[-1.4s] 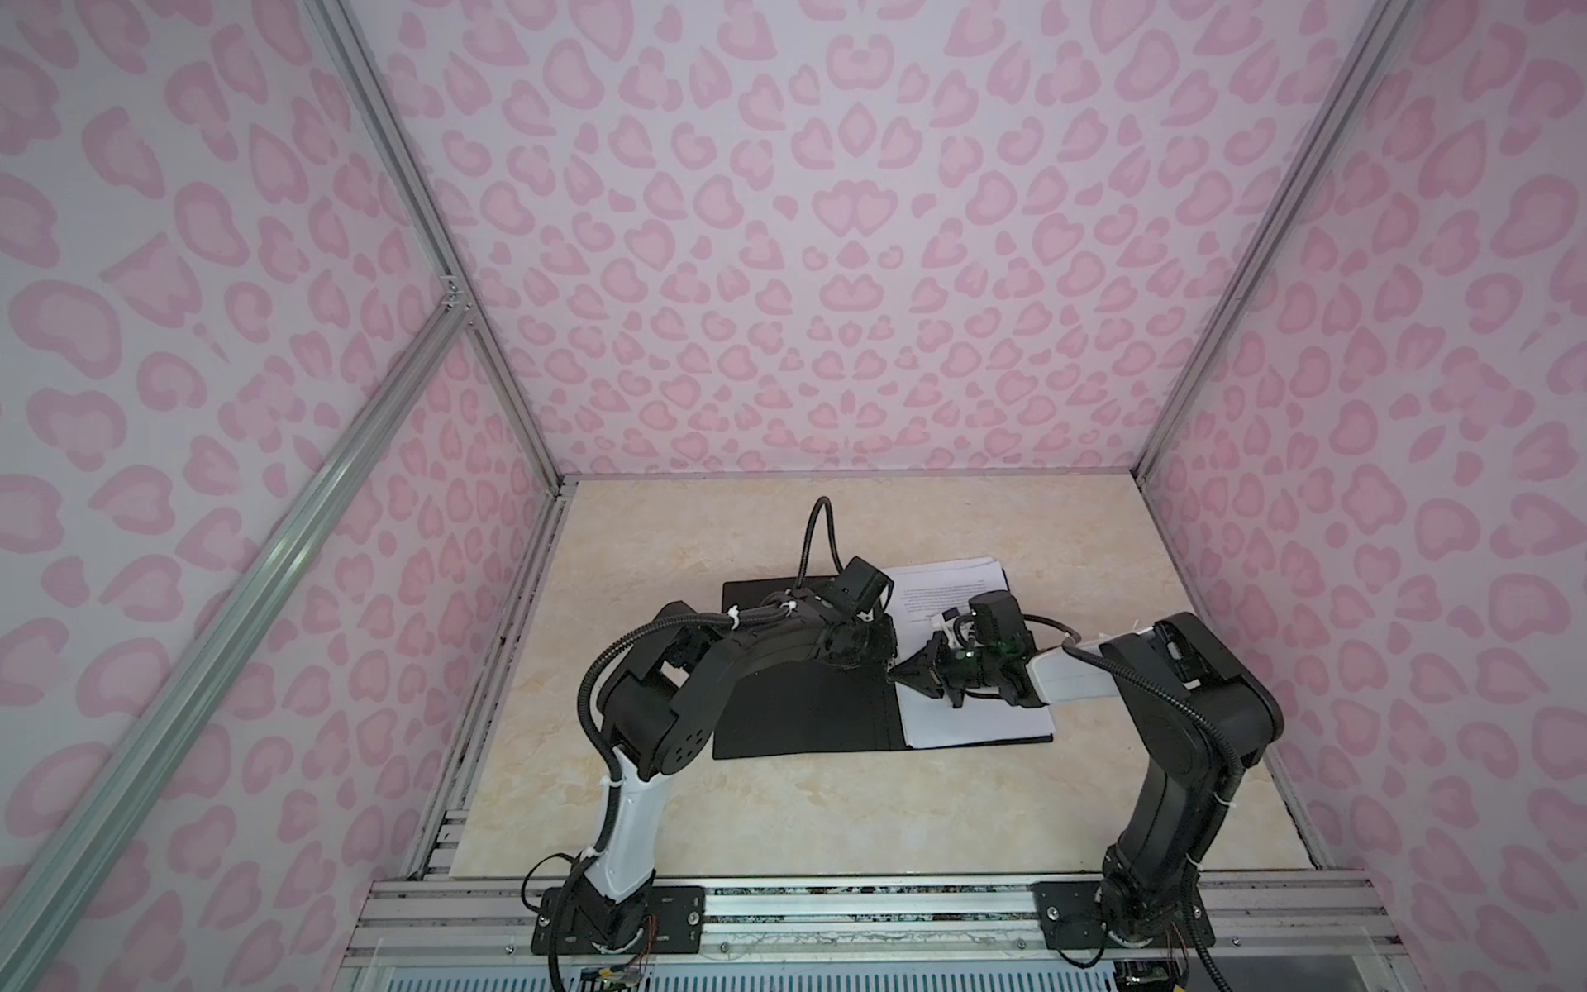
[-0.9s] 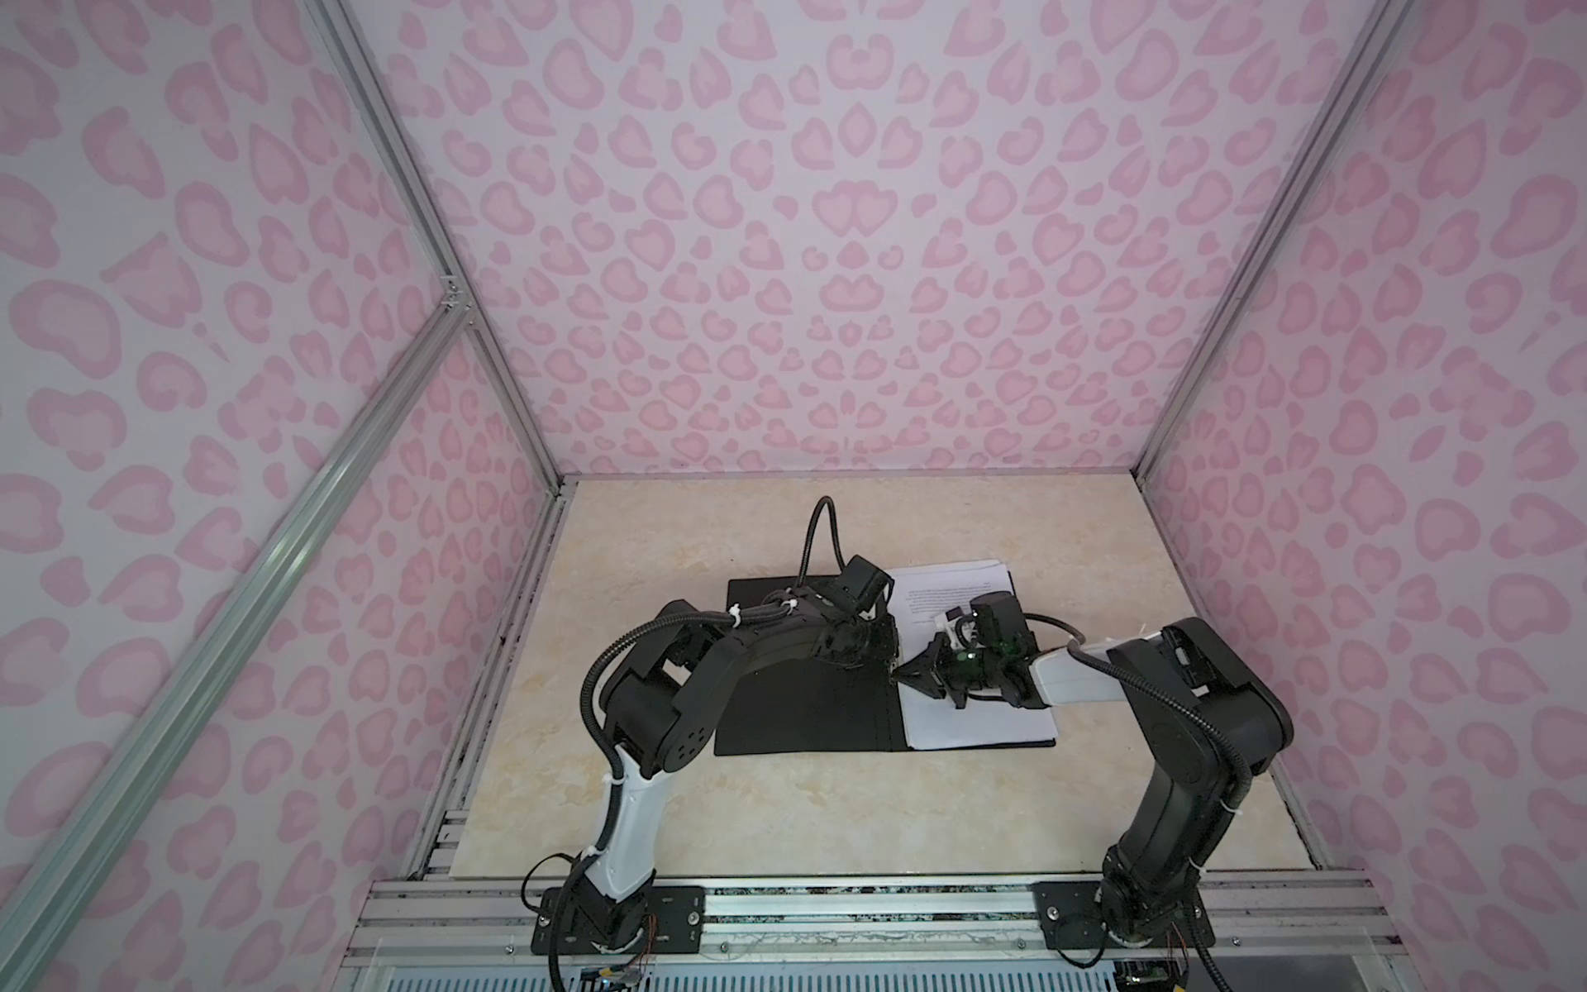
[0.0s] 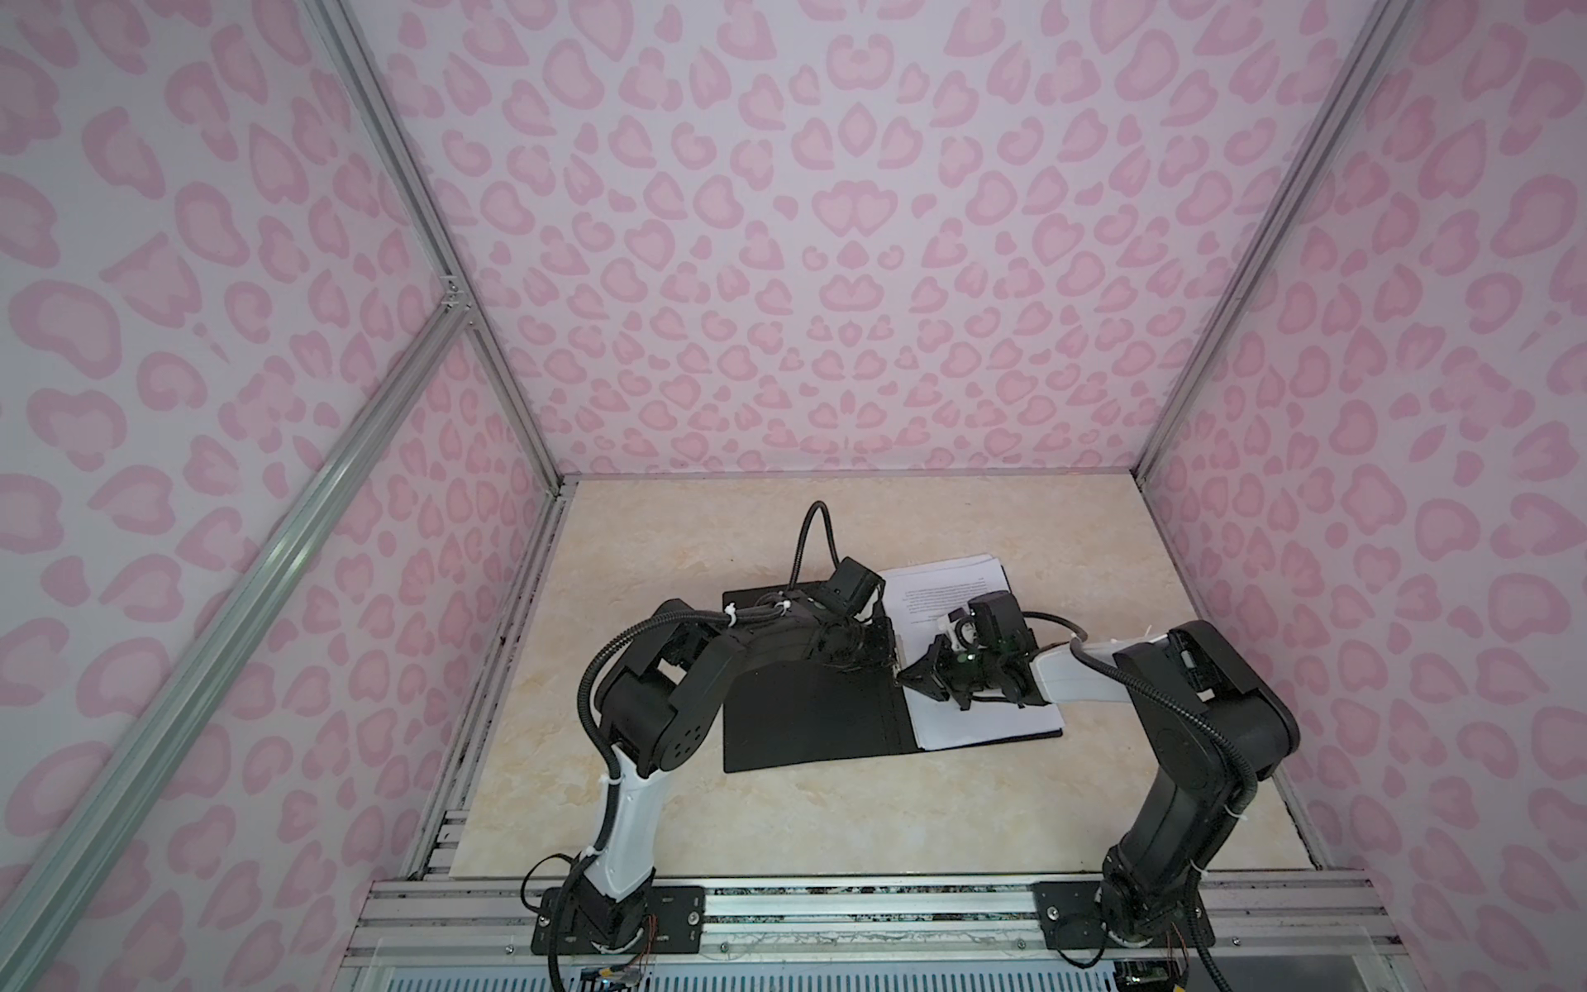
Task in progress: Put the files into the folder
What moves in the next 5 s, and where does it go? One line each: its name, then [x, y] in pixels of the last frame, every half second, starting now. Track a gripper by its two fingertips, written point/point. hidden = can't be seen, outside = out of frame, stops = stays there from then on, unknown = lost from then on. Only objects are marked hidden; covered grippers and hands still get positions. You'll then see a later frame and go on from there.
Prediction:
orange folder with black interior: [888, 662] [884, 662] [877, 662] [870, 662] [870, 662] [870, 655] [865, 634] [872, 635] [873, 640] [865, 646] [848, 661]
white printed paper sheets: [969, 652] [966, 653] [959, 654] [952, 655] [952, 655] [950, 647] [937, 636] [891, 634] [873, 636] [865, 641] [851, 656]
robot's left gripper: [886, 662]/[891, 661] [885, 666]/[890, 665] [885, 660]/[893, 659] [844, 623]/[897, 613] [703, 700]/[751, 673] [710, 677]/[753, 651] [721, 630]/[760, 604] [892, 613]/[936, 610] [837, 610]/[882, 601] [787, 674]/[837, 661] [765, 702]/[818, 688]
robot's right gripper: [902, 680]/[903, 681] [898, 681]/[899, 682] [901, 671]/[906, 676] [934, 621]/[958, 640] [1013, 649]/[1044, 675] [998, 634]/[1021, 658] [982, 622]/[1006, 642] [941, 623]/[962, 646] [972, 620]/[994, 647] [915, 638]/[938, 657] [889, 670]/[916, 687]

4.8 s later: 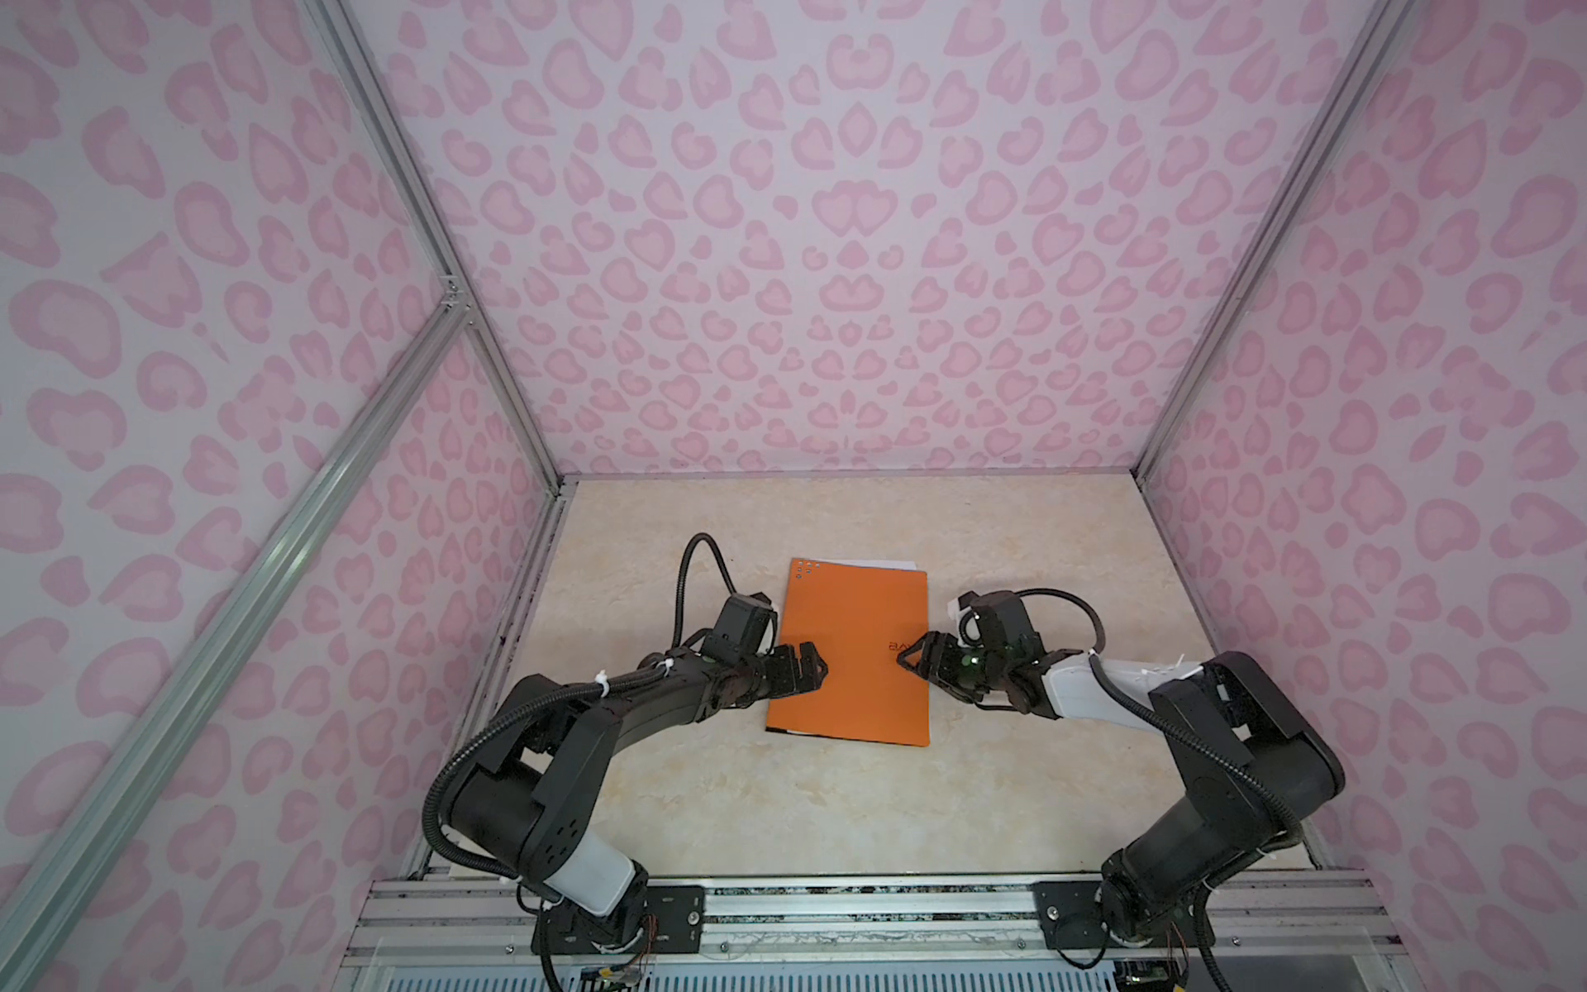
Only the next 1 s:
robot's left gripper: [777, 684]/[828, 672] [721, 670]/[776, 651] [581, 646]/[643, 615]
robot's right gripper: [897, 660]/[923, 676] [913, 637]/[957, 663] [1071, 616]/[1133, 645]

